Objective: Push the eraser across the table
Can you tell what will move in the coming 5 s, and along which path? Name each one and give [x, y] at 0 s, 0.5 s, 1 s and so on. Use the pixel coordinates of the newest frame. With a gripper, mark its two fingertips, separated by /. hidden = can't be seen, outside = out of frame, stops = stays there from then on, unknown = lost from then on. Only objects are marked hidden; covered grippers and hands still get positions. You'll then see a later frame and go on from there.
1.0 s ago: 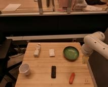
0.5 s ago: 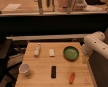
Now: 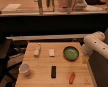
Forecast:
robot's right gripper: [84, 63]/[80, 50] [84, 63]/[80, 50] [83, 63]/[80, 51] [78, 66]/[74, 53] [74, 68]/[70, 56] [72, 71]/[66, 59] [69, 72]/[63, 61] [68, 73]/[62, 62] [68, 73]/[62, 63] [65, 71]/[64, 67] [65, 70]/[65, 69]

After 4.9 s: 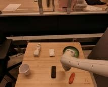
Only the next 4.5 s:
black eraser: [54, 72] [54, 72] [54, 72] [54, 72] [53, 72] [52, 72] [51, 73] stops
robot's right gripper: [65, 70]/[65, 69] [65, 71]/[64, 70] [64, 71]/[63, 70] [61, 71]/[60, 70] [57, 71]/[56, 70] [54, 70]/[53, 70] [52, 69]/[51, 68] [50, 68]/[50, 67] stops

